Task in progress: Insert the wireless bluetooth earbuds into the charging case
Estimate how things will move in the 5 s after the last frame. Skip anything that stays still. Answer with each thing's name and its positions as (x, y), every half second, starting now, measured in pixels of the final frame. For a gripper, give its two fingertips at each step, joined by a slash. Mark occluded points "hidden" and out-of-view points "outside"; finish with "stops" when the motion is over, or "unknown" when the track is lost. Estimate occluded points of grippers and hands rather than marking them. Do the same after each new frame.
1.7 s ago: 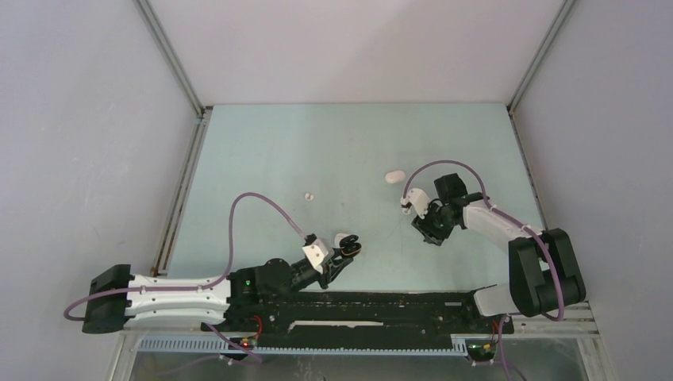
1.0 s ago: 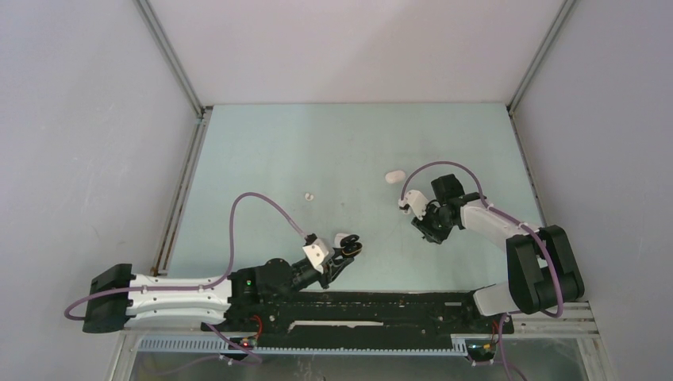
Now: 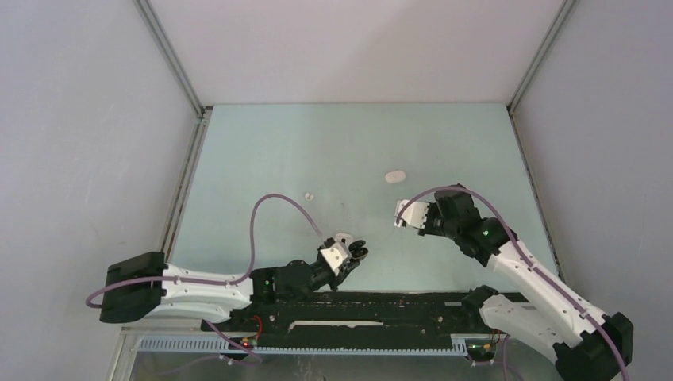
black charging case: (357, 249) (362, 237) (360, 228) stops
black earbud: hidden (403, 198) (380, 210) (371, 215) stops
robot's left gripper: (355, 256)/(359, 260) (363, 243)/(367, 248) (360, 233)/(364, 238) (356, 228)/(361, 232) (356, 228)/(361, 231) (361, 232)/(365, 235) stops
robot's right gripper: (434, 215)/(434, 211) (412, 200)/(412, 196) (381, 211)/(381, 209) (373, 215)/(372, 213) stops

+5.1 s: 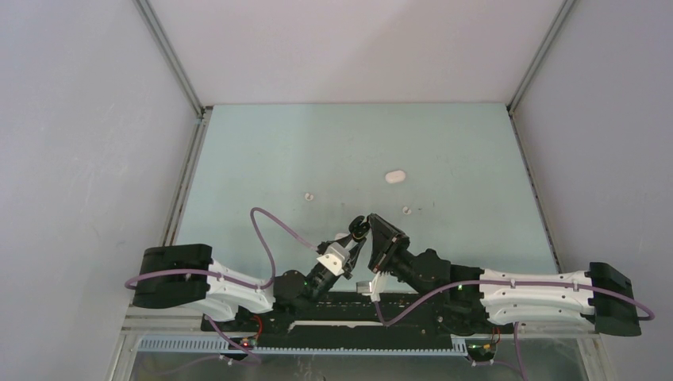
black charging case: (359, 226) (359, 226) (359, 226) (359, 226) (361, 227) (363, 229) (367, 233) (372, 242) (376, 253) (381, 257) (386, 258)
robot's left gripper: (360, 233)/(365, 236) (360, 233)/(365, 236) (360, 233)/(365, 236) (361, 233)/(365, 237) (361, 233)/(366, 237) (363, 236)/(367, 240) (365, 238)/(369, 242) (370, 247)/(373, 252) (374, 257)/(377, 263) (380, 260)/(383, 266) (383, 263)/(385, 269)
robot's right gripper: (371, 217)/(369, 216) (369, 220)/(367, 220) (371, 219)/(370, 219) (370, 221)/(368, 221) (370, 222)/(368, 222) (374, 229)/(364, 230) (392, 232)/(376, 230) (441, 234)/(439, 210) (413, 247)/(412, 238) (407, 258)/(404, 235) (402, 256)/(400, 233)

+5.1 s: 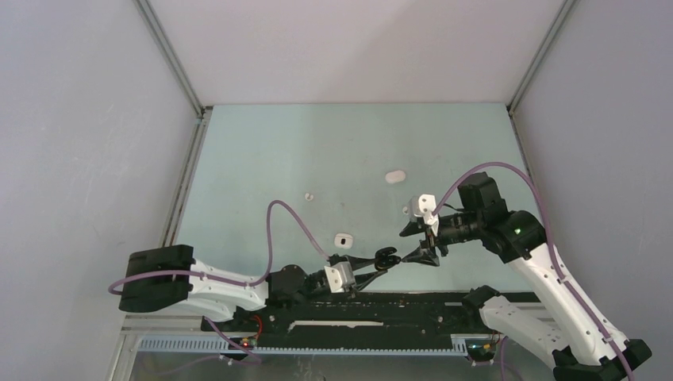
black charging case: (387, 258) (388, 258) (388, 259) (388, 259) (385, 248) (381, 237) (378, 226) (375, 232) (372, 237) stops
robot's left gripper: (385, 262)/(387, 269) (386, 263)/(388, 269) (387, 264)/(389, 270) (387, 264)/(389, 270) (385, 256)/(387, 261) (380, 244)/(383, 248) (376, 230)/(380, 231) (380, 244)/(384, 245) (359, 242)/(367, 244) (341, 236)/(349, 239) (340, 244)/(348, 248)
robot's right gripper: (401, 258)/(399, 235) (400, 260)/(398, 237) (398, 260)/(395, 236) (400, 271)/(394, 243) (403, 276)/(396, 250) (407, 255)/(408, 232) (415, 228)/(425, 208) (415, 229)/(427, 209) (414, 228)/(426, 208) (406, 209)/(413, 188) (398, 182)/(399, 156)

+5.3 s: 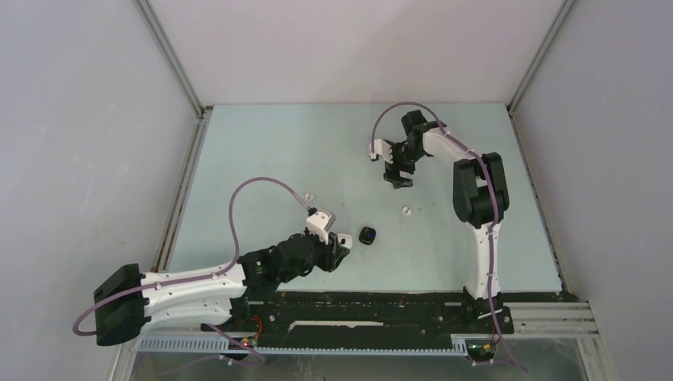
white oval charging case: (395, 177) (396, 197) hidden hidden hidden hidden (381, 258) stops
robot's left gripper: (340, 245)/(348, 249) (345, 245)/(353, 249) (363, 235)/(371, 241) (379, 232)/(388, 238) (390, 237)/(394, 239) (386, 243)/(389, 246) (377, 257)/(379, 263) (381, 256)/(382, 263) (383, 257)/(385, 263) stops
robot's right gripper: (396, 187)/(394, 164) (406, 199)/(406, 190) (393, 222)/(393, 209) (398, 239)/(398, 226) (399, 243)/(399, 230) (399, 250)/(401, 220) (394, 262)/(391, 243) (392, 270)/(387, 254) (391, 264)/(390, 258) stops

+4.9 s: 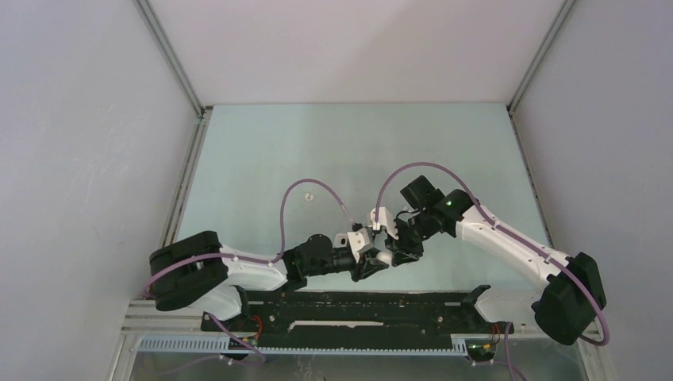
white oval charging case: (385, 257) (384, 257) (383, 257) (383, 257) (383, 257) (383, 257) (384, 257) (451, 259) (461, 257) (462, 257) hidden
robot's left gripper: (386, 257)/(389, 265) (385, 257)/(388, 265) (383, 257)/(387, 266) (380, 257)/(384, 268) (380, 258)/(384, 267) (380, 258)/(384, 267) (382, 259)/(383, 263) (380, 265)/(380, 265) (381, 255)/(385, 267) (375, 250)/(383, 263) (370, 254)/(378, 267)
robot's right gripper: (392, 263)/(391, 256) (391, 263)/(390, 256) (391, 262)/(390, 255) (391, 261)/(390, 254) (391, 261)/(390, 254) (390, 261)/(389, 254) (391, 262)/(390, 255) (393, 263)/(392, 248) (434, 223)/(440, 211) (453, 257)/(465, 245) (458, 260)/(469, 251)

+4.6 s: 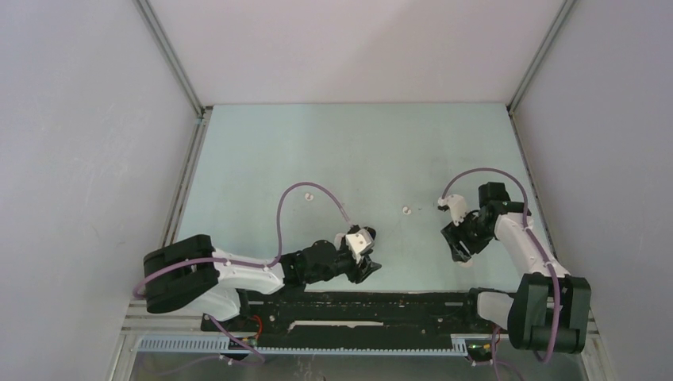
white oval charging case: (462, 257) hidden hidden hidden hidden hidden (386, 263) stops
robot's left gripper: (373, 251)/(381, 264) (370, 253)/(378, 266) (371, 234)/(382, 245) (402, 233)/(412, 240) (420, 238)/(428, 243) (423, 242)/(427, 244) (379, 264)/(380, 270) (380, 261)/(381, 268) (388, 263)/(389, 269) (386, 257)/(389, 272) (391, 255)/(394, 269)
robot's right gripper: (454, 258)/(466, 246) (460, 260)/(468, 253) (434, 248)/(438, 236) (423, 254)/(426, 241) (423, 251)/(426, 238) (423, 251)/(427, 235) (409, 256)/(410, 235) (398, 273)/(395, 255) (395, 271)/(393, 264) (399, 267)/(398, 260) (399, 267)/(398, 260)

